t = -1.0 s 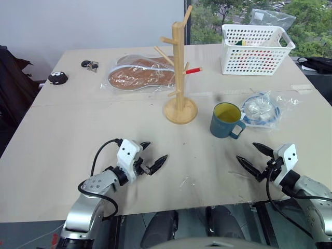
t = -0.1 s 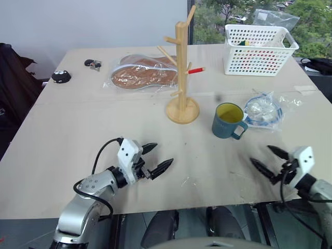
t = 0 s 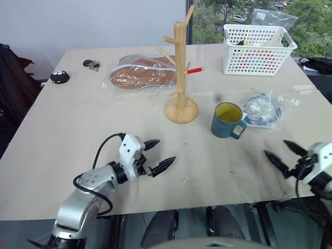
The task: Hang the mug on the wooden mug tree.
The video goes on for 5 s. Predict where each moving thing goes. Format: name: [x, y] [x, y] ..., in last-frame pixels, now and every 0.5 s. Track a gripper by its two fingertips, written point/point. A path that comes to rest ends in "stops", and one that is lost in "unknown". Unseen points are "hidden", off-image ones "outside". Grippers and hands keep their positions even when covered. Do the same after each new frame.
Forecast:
blue mug with yellow interior: [227, 121] [227, 121] [227, 121] [227, 121] [227, 121] [227, 121] [227, 121] [227, 121] [229, 128] [227, 110] [220, 84]
clear plastic bag with blue cable: [262, 110] [262, 110] [257, 109] [268, 117] [319, 154] [321, 162] stops
left gripper: [160, 140]/[176, 157] [188, 110]/[203, 134] [191, 119]/[206, 142] [197, 115]/[211, 141] [219, 112]/[229, 141] [214, 123]/[222, 151] [202, 122]/[212, 148] [201, 119]/[212, 146] [198, 121]/[209, 148] [183, 106]/[202, 127] [161, 86]/[191, 99]
right gripper: [264, 150]/[283, 140] [268, 112]/[271, 112] [259, 110]/[262, 109] [265, 113]/[268, 112] outside outside [243, 133]/[265, 131] [233, 133]/[251, 130] [237, 134]/[244, 129] [236, 111]/[241, 106] [225, 63]/[226, 60]

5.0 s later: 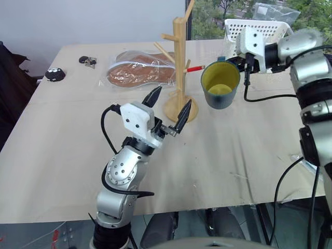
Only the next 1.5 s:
blue mug with yellow interior: [220, 84] [203, 84] [197, 82] [193, 88]
left gripper: [161, 86]/[191, 99] [158, 92]/[188, 103] [159, 94]/[188, 106] [148, 137]/[169, 148]
right gripper: [225, 63]/[226, 60] [206, 64]/[208, 61] [205, 71]/[210, 43] [224, 129]/[235, 113]

